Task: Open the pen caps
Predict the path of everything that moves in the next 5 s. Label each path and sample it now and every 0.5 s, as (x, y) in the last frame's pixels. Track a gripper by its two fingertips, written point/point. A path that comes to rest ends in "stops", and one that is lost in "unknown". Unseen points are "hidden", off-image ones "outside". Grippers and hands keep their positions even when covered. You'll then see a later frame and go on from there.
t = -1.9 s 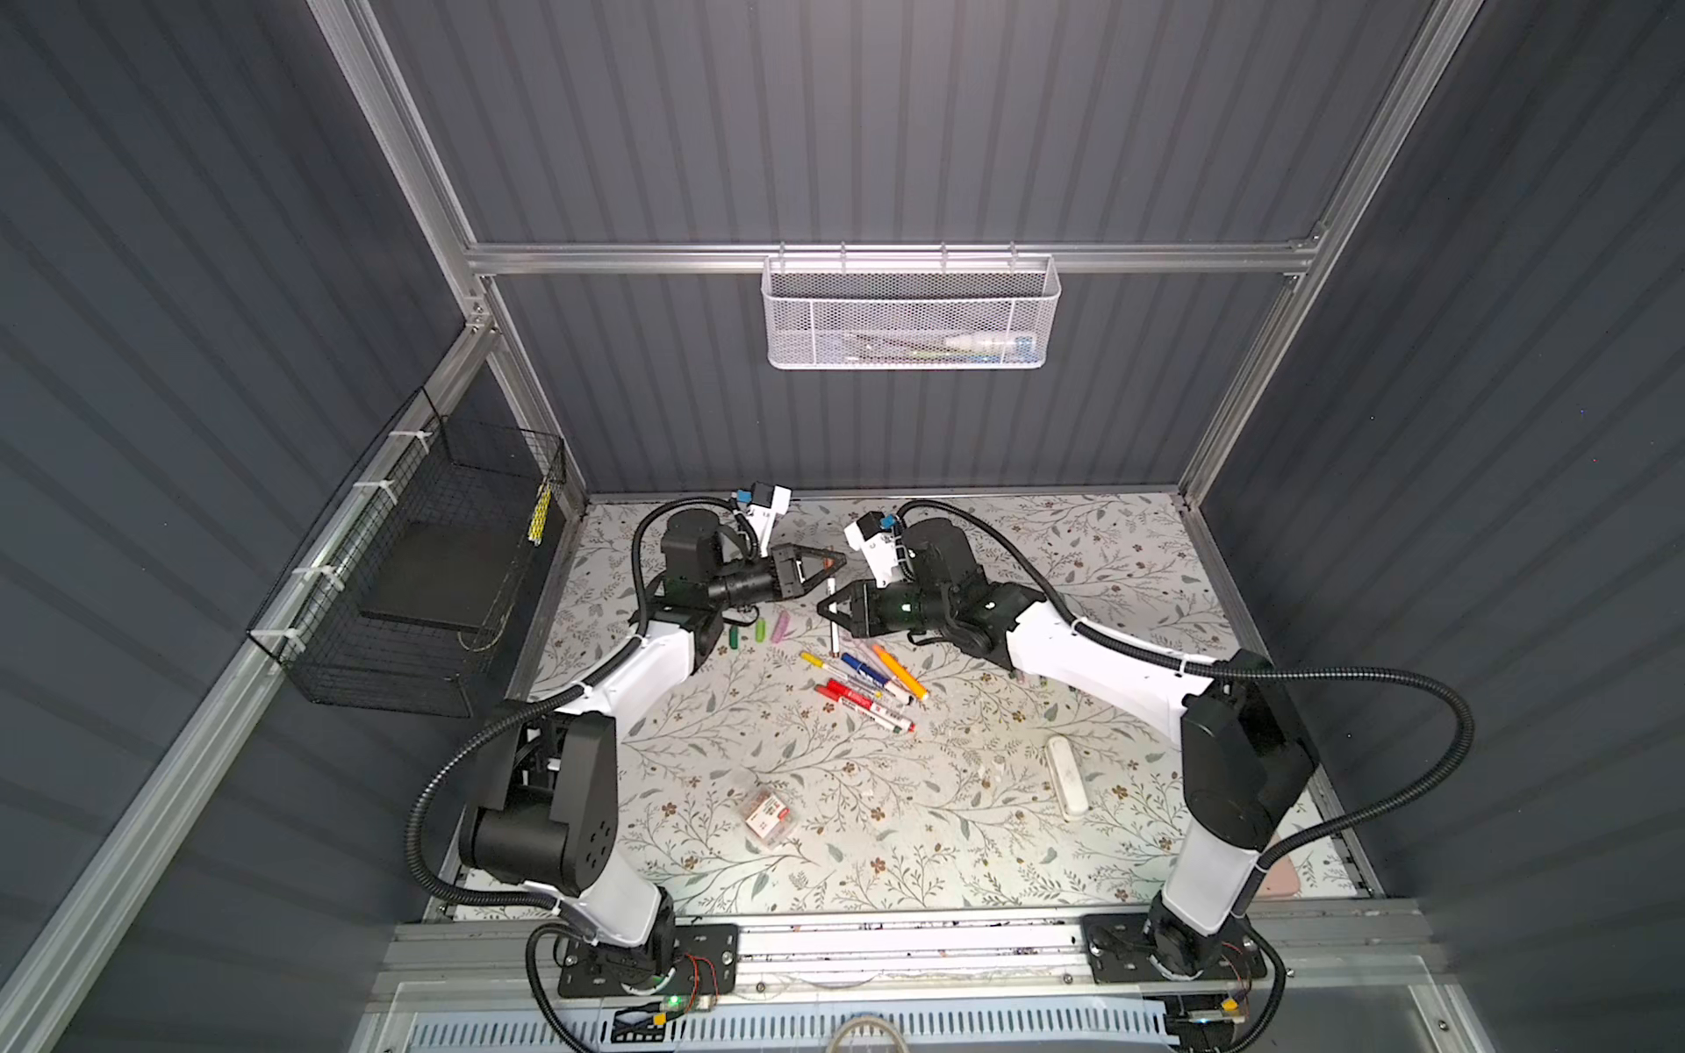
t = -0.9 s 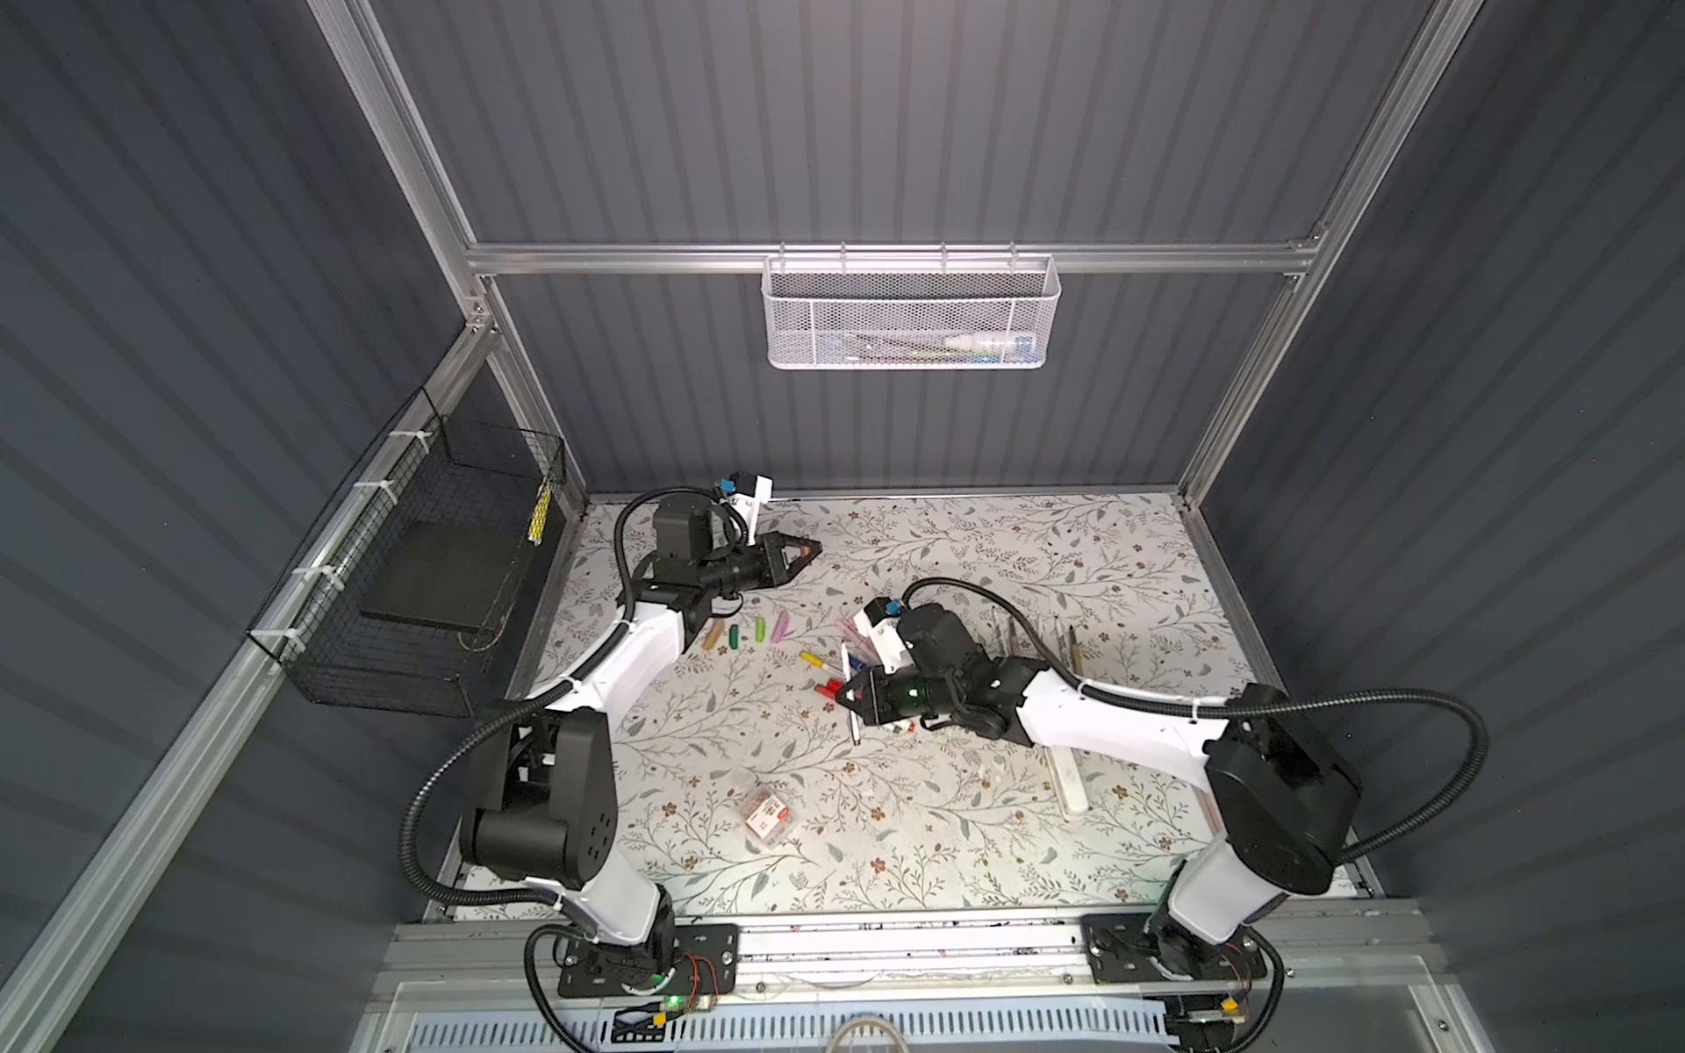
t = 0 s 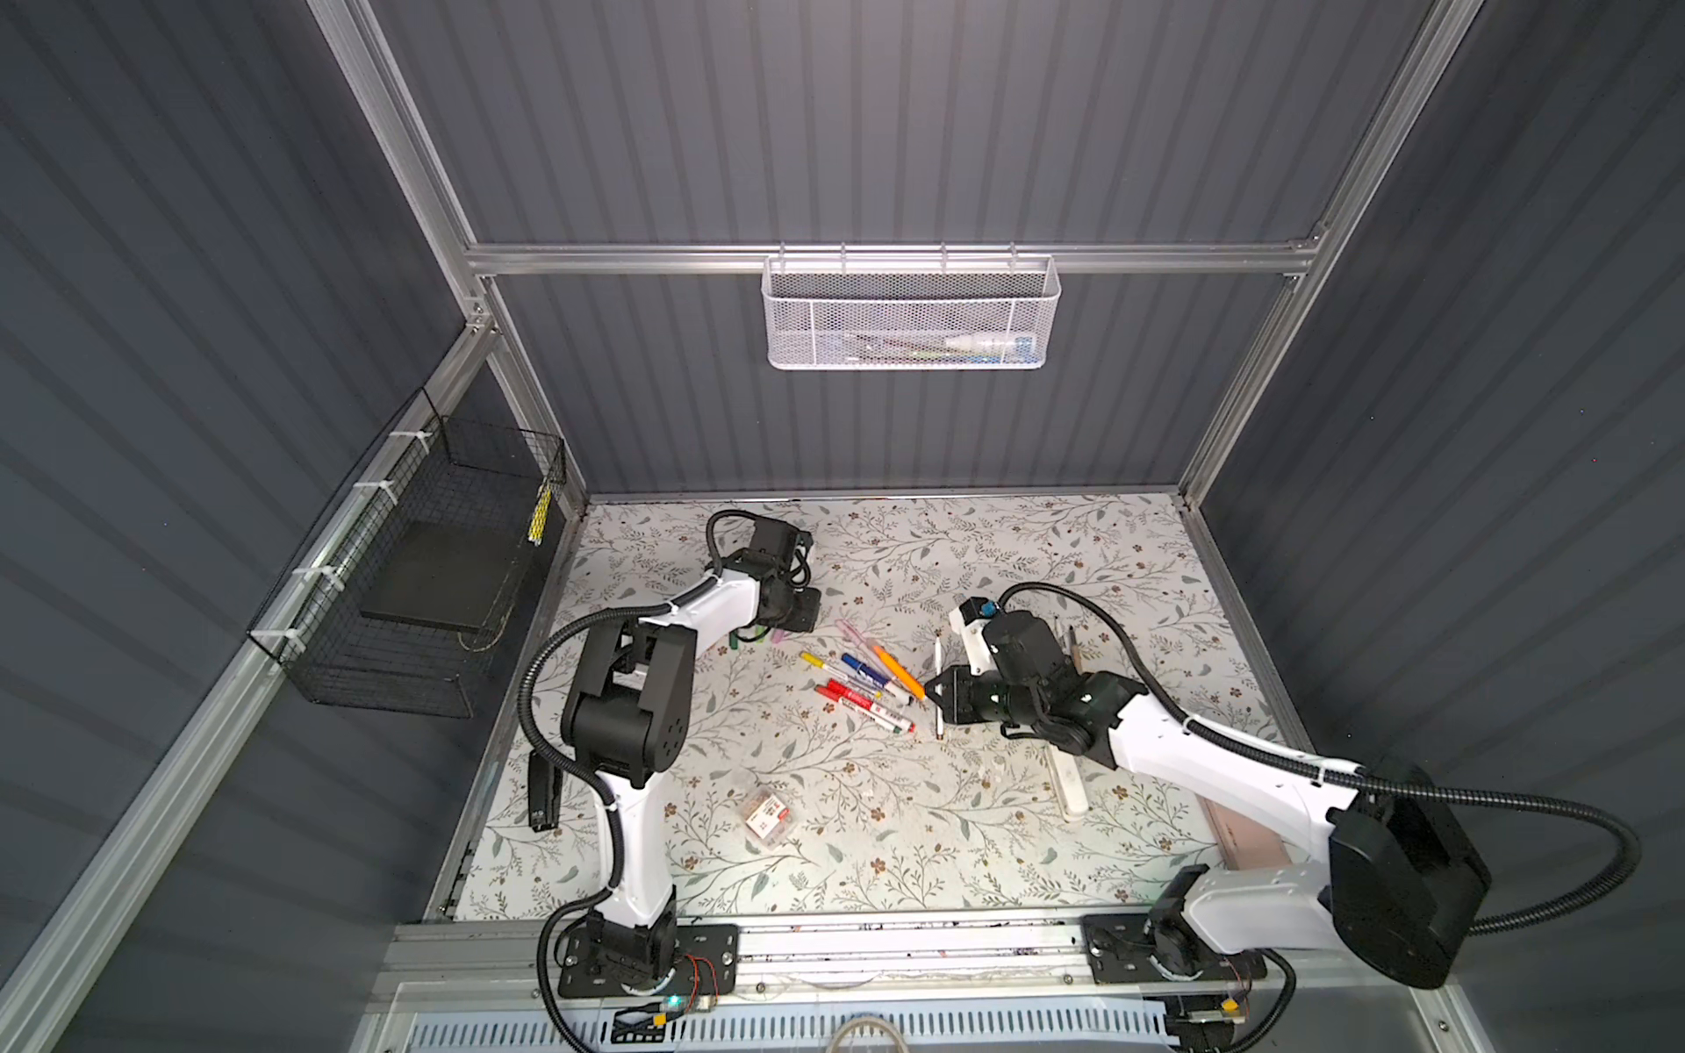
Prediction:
thin white pen: (940, 684) (966, 671) (982, 645) (985, 648) (985, 648) (985, 648) (985, 648) (985, 648) (985, 648) hidden hidden
orange highlighter: (898, 671) (898, 671) (898, 671) (898, 671) (898, 671) (898, 671) (898, 671) (900, 670) (897, 663) (881, 648) (860, 642)
translucent orange cap: (877, 650) (877, 650) (877, 650) (877, 650) (877, 650) (877, 650) (877, 650) (879, 649) (878, 640) (867, 620) (849, 608)
robot's left gripper: (803, 615)/(809, 617) (789, 627)/(805, 632) (774, 584)/(807, 594) (693, 574)/(746, 581) (665, 572)/(723, 574) (658, 572)/(716, 572) (655, 573)/(712, 572) (653, 572)/(710, 569) (655, 572)/(711, 569) (697, 570)/(738, 563) (789, 580)/(811, 580)
robot's right gripper: (928, 688)/(932, 688) (956, 675)/(961, 675) (974, 644)/(979, 644) (977, 648)/(982, 648) (974, 645)/(989, 644) (928, 613)/(947, 608) (886, 657)/(902, 649) (895, 668)/(908, 662) (908, 671)/(915, 667) (912, 630)/(920, 628) (838, 641)/(845, 639)

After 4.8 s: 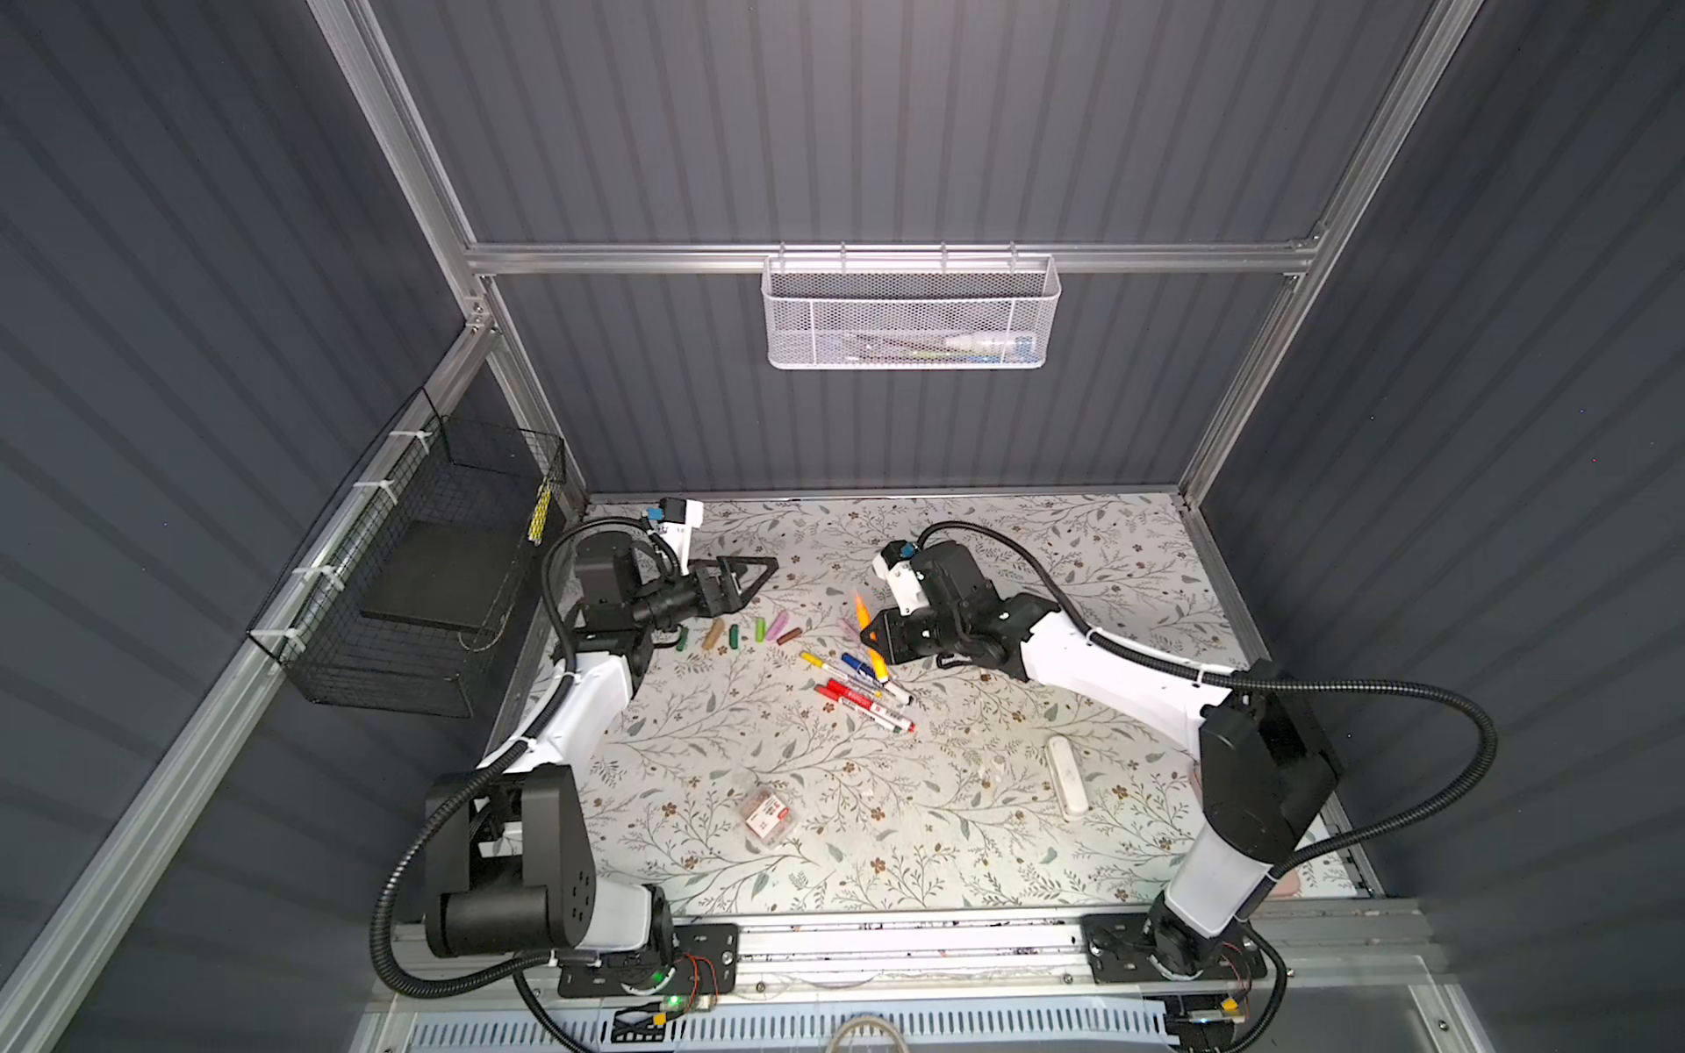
orange highlighter: (871, 640) (842, 645) (822, 648) (819, 648) (816, 646) (814, 641) (829, 721) (890, 666) (945, 642) stops
translucent orange cap: (861, 608) (831, 608) (815, 606) (815, 604) (809, 601) (797, 596) (695, 505) (729, 603) (724, 684) stops
robot's left gripper: (749, 566)/(777, 564) (812, 592)/(830, 593) (818, 592)/(824, 593) (821, 594)/(825, 594) (813, 597)/(817, 597) (800, 588)/(802, 586) (700, 503)/(705, 500) (727, 602)/(734, 601) (724, 684)/(732, 685) (726, 703)/(734, 704) (710, 687)/(741, 691)
robot's right gripper: (863, 637)/(871, 635) (818, 636)/(825, 634) (815, 638)/(822, 636) (806, 644)/(817, 641) (805, 653)/(811, 651) (803, 645)/(810, 642) (823, 728)/(829, 725) (883, 670)/(890, 669) (938, 648)/(946, 648) stops

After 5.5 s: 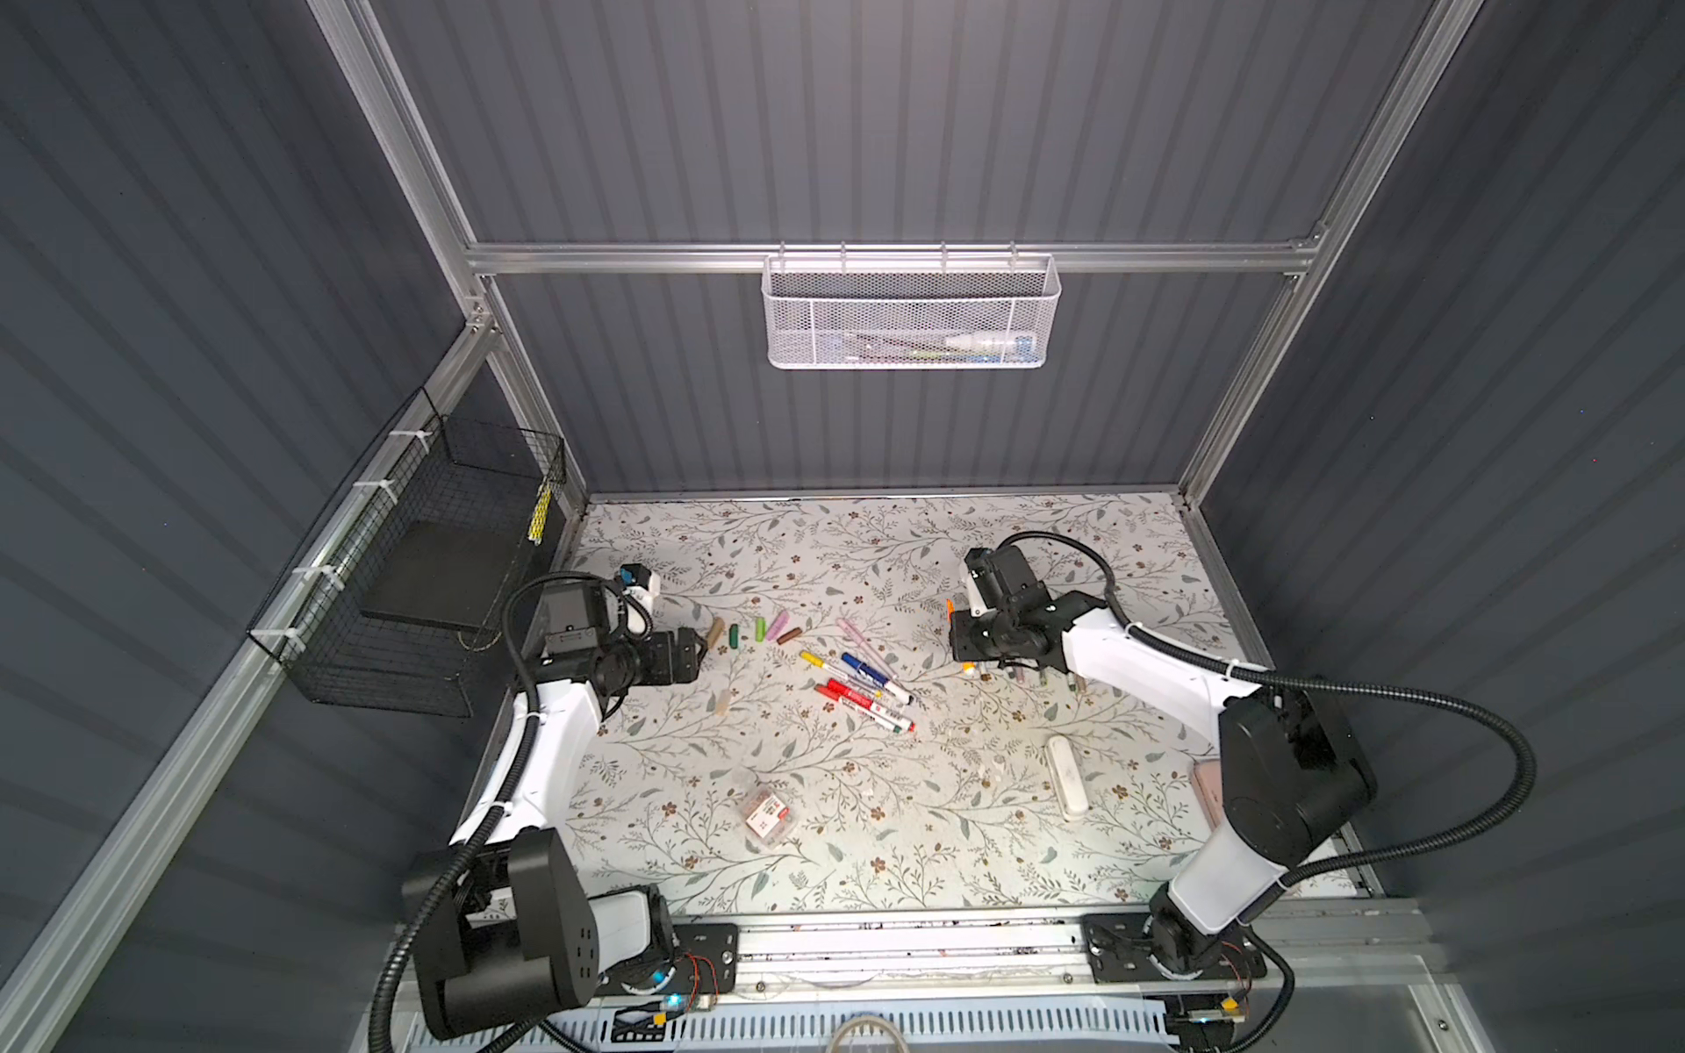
pink pen: (869, 648) (869, 648) (869, 648) (869, 648) (869, 648) (869, 647) (871, 645) (901, 625) (910, 611) (865, 623) (845, 627)
translucent pink cap: (853, 632) (853, 632) (853, 632) (853, 632) (853, 632) (853, 631) (858, 627) (890, 603) (900, 584) (857, 596) (837, 598)
robot's left gripper: (652, 648)/(707, 647) (650, 644)/(707, 638) (650, 643)/(706, 637) (647, 643)/(703, 635) (647, 642)/(702, 634) (647, 642)/(702, 634) (645, 642)/(700, 634) (645, 601)/(700, 595) (736, 546)/(771, 539) (801, 582)/(824, 579) (832, 587)/(845, 585)
robot's right gripper: (954, 639)/(962, 638) (955, 649)/(963, 649) (956, 663)/(971, 662) (952, 630)/(972, 629) (874, 627)/(893, 621) (867, 649)/(884, 643) (871, 655)/(883, 650) (902, 654)/(908, 652) (912, 625)/(918, 624) (859, 635)/(864, 634) (838, 636)/(843, 635)

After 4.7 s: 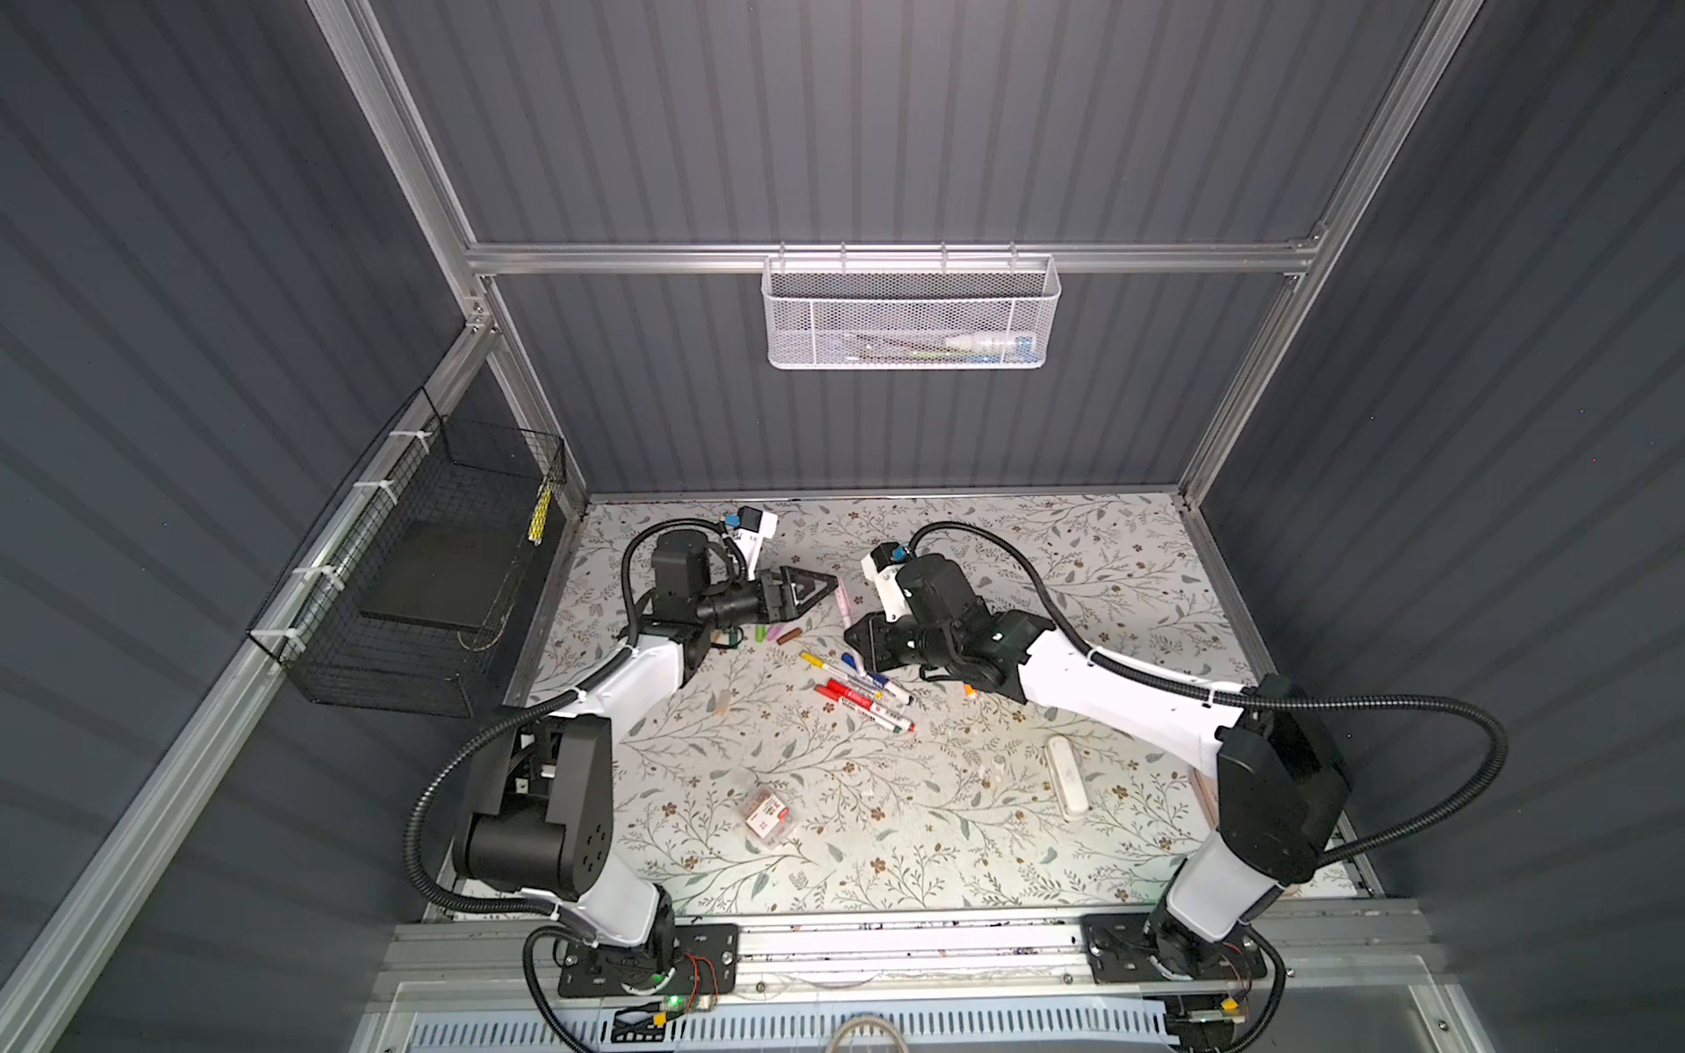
pink pen: (850, 627) (842, 627) (838, 624) (837, 625) (837, 629) (835, 642) (864, 724) (896, 684) (929, 646) stops
translucent pink cap: (842, 600) (835, 598) (833, 593) (835, 594) (835, 598) (827, 608) (734, 511) (738, 596) (741, 676) stops
robot's left gripper: (817, 585)/(837, 583) (833, 586)/(844, 584) (840, 584)/(843, 584) (840, 585)/(844, 584) (838, 590)/(841, 589) (826, 601)/(829, 599) (735, 499)/(739, 498) (738, 584)/(744, 584) (746, 677)/(752, 677) (745, 691)/(752, 691) (736, 691)/(756, 692)
robot's right gripper: (847, 636)/(853, 635) (836, 637)/(841, 636) (833, 632)/(838, 631) (824, 638)/(833, 636) (827, 650)/(831, 649) (824, 662)/(829, 661) (857, 736)/(862, 734) (888, 693)/(893, 692) (928, 659)/(934, 659) (925, 655)/(931, 655) (931, 669)/(937, 668)

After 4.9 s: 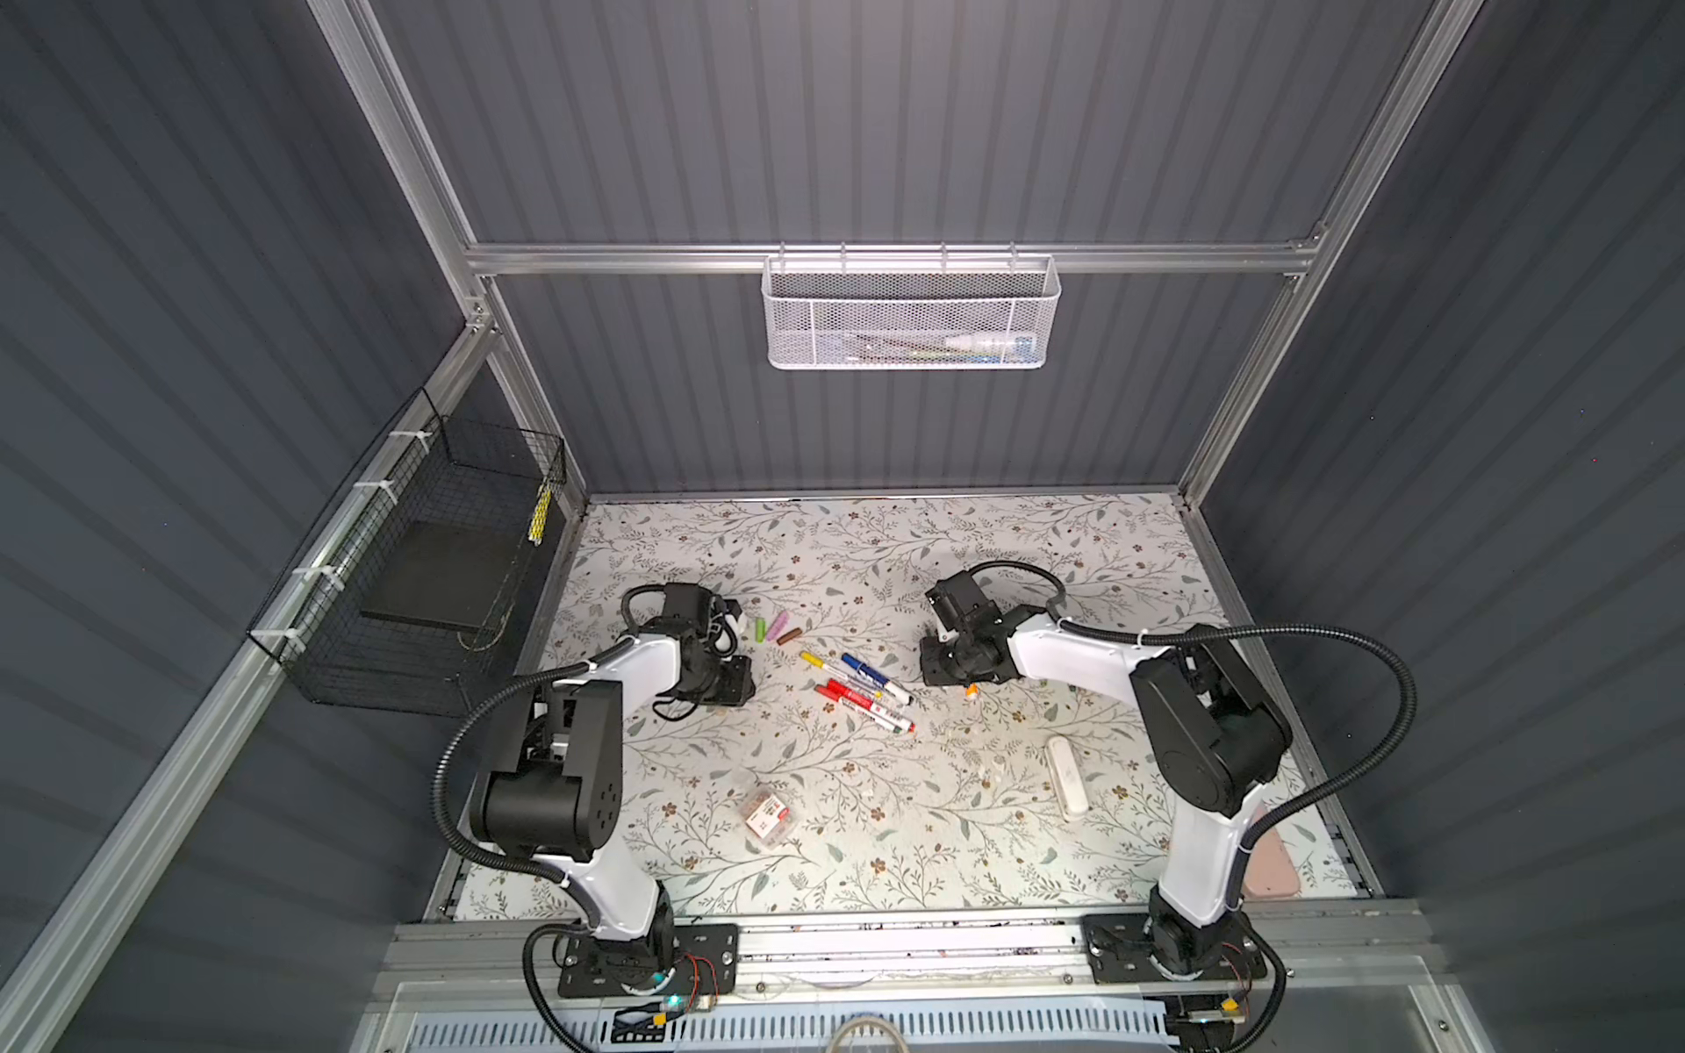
blue and white marker: (877, 677) (877, 677) (877, 677) (877, 677) (878, 675) (880, 673) (886, 660) (886, 627) (853, 630) (843, 631) (837, 629)
blue marker cap: (850, 658) (850, 658) (850, 658) (850, 658) (853, 656) (859, 651) (873, 635) (873, 592) (848, 594) (839, 594) (835, 590)
robot's left gripper: (738, 691)/(754, 692) (717, 644)/(751, 647) (657, 636)/(704, 631) (646, 639)/(702, 630) (645, 639)/(701, 629) (645, 639)/(700, 630) (657, 597)/(703, 582) (770, 551)/(792, 544) (828, 577)/(844, 575) (842, 583)/(850, 581) (848, 584)/(851, 584)
robot's right gripper: (931, 668)/(936, 668) (933, 667)/(942, 666) (938, 670)/(951, 668) (890, 642)/(909, 637) (870, 676)/(886, 669) (876, 682)/(890, 676) (887, 668)/(897, 663) (883, 639)/(892, 637) (844, 633)/(851, 632) (831, 632)/(838, 631) (828, 634)/(838, 633)

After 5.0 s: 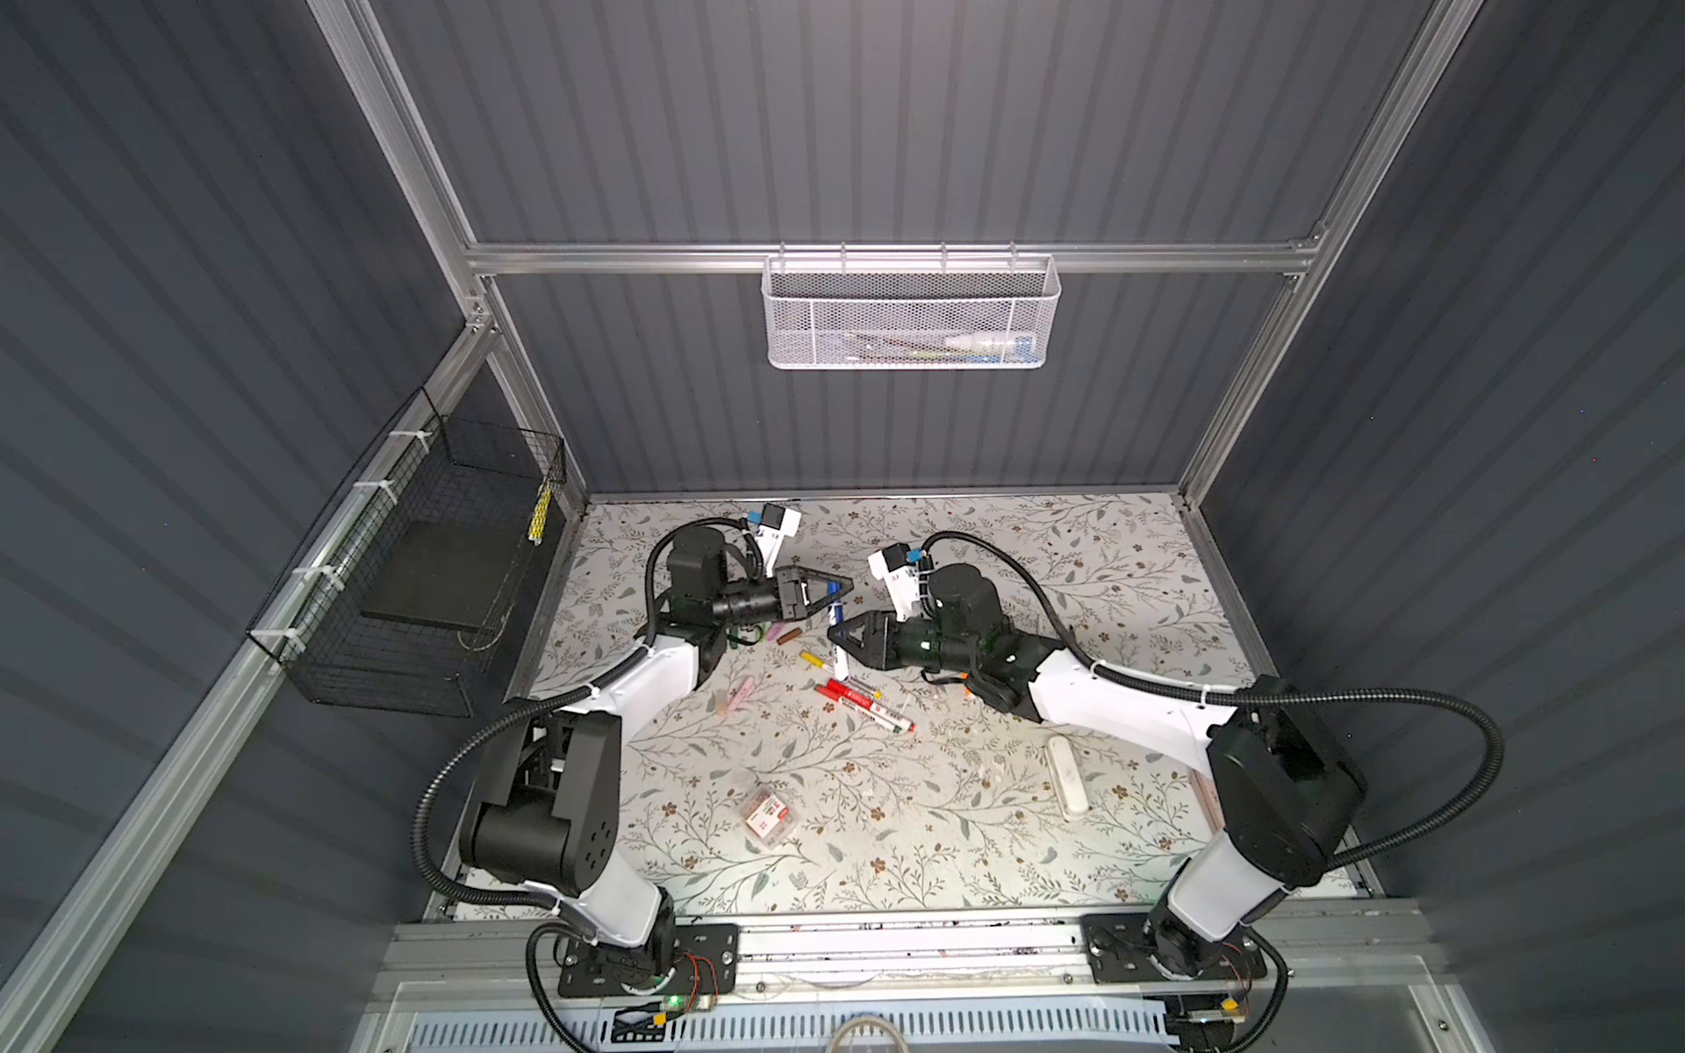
blue and white marker: (837, 629) (837, 637) (845, 648) (853, 707) (865, 660) (856, 620) (859, 614) (861, 609) (866, 619) (881, 660) (895, 700)
blue marker cap: (835, 590) (835, 597) (835, 611) (831, 676) (847, 625) (839, 582) (842, 574) (844, 567) (837, 555) (782, 488) (727, 421)
robot's left gripper: (848, 584)/(851, 584) (845, 585)/(848, 584) (843, 603)/(845, 601) (721, 513)/(721, 512) (792, 559)/(807, 553) (836, 562)/(843, 562) (858, 575)/(861, 575) (857, 573)/(863, 572) (857, 570)/(859, 570) (848, 561)/(849, 560) (735, 416)/(738, 416)
robot's right gripper: (828, 634)/(838, 633) (818, 636)/(826, 635) (830, 658)/(837, 657) (845, 732)/(853, 731) (854, 662)/(862, 661) (843, 625)/(850, 623) (846, 615)/(853, 612) (850, 610)/(857, 607) (849, 611)/(856, 608) (852, 612)/(858, 609) (880, 694)/(886, 692)

